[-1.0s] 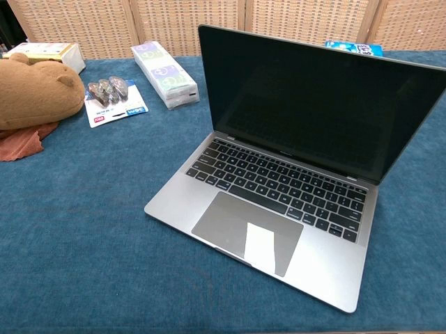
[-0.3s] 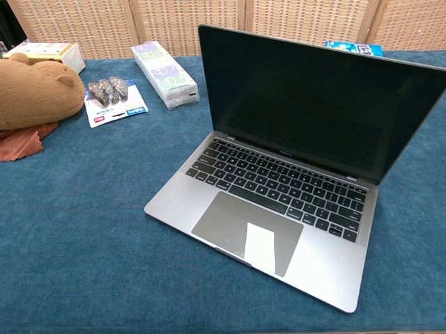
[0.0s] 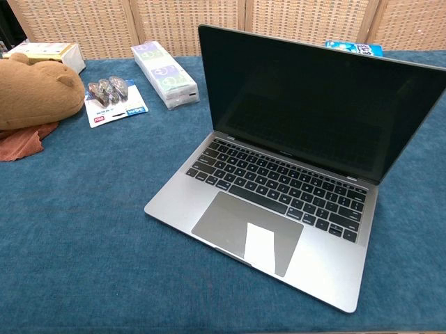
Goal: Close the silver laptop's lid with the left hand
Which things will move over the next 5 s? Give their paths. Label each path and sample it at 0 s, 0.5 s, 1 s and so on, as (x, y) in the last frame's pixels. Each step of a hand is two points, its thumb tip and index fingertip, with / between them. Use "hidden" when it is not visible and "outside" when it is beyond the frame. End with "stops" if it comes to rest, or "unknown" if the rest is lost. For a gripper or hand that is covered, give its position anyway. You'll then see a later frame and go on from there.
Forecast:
silver laptop: (294, 164) (294, 164) (294, 164) (294, 164) (294, 164) (294, 164) (294, 164) (294, 164) (293, 168) (289, 179) (280, 197)
left robot hand: outside outside outside (102, 79)/(123, 6) (167, 49)/(216, 0) (231, 73)/(298, 0) (244, 92)/(326, 11) (242, 123)/(319, 58) (240, 138)/(318, 73) (227, 161)/(315, 94) (207, 207)/(303, 138)

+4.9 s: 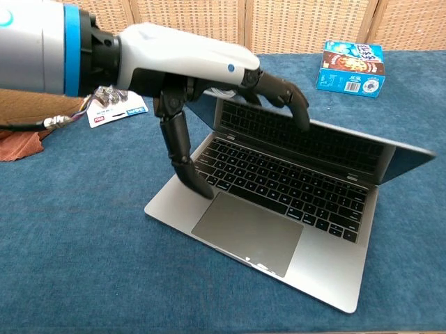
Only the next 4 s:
silver laptop: (282, 194) (276, 209) (271, 215) stops
left robot hand: (211, 197)/(305, 129) (192, 246)/(295, 175) (178, 298)/(284, 229) (168, 330)/(271, 269) (166, 331)/(265, 265) (168, 206)/(252, 134) (56, 128)/(103, 54) outside outside

